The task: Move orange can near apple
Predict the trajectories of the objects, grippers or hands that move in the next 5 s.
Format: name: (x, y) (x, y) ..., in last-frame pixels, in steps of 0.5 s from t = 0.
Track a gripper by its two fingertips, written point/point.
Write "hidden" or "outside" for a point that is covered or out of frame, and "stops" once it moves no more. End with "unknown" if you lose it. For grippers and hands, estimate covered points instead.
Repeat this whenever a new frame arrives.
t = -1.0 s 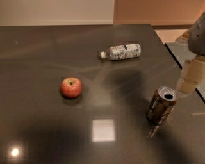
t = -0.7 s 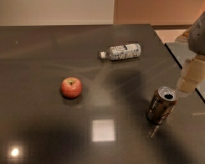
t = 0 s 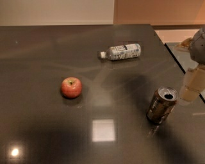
orange-brown soda can: (162, 105) (162, 105) (162, 104) (161, 103) (160, 102) (158, 98) (143, 88) (125, 79) (108, 77) (99, 79) (95, 81)
robot gripper: (175, 48)/(183, 103) (168, 56)/(181, 110) (163, 65)/(176, 111) (159, 75)/(169, 109) (154, 85)/(163, 106) (152, 82)/(160, 103) (136, 72)/(144, 92) (118, 64)/(125, 83) (101, 62)/(109, 80) (91, 64)/(100, 82) (87, 65)/(96, 83)

